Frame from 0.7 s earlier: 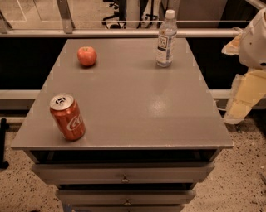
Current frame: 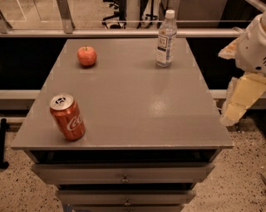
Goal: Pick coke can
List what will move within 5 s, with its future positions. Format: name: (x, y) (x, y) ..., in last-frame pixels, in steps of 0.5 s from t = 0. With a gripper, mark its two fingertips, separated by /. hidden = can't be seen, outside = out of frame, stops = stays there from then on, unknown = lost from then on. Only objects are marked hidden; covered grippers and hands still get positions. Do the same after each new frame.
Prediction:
robot gripper: (225, 123)/(219, 55) (183, 132)/(183, 73) (140, 133)/(148, 79) (135, 131)/(145, 77) (127, 128)/(137, 76) (113, 126)/(123, 75) (95, 124)/(104, 74) (80, 129)/(86, 78) (66, 137)/(70, 84) (52, 143)/(56, 91) (44, 140)/(49, 94)

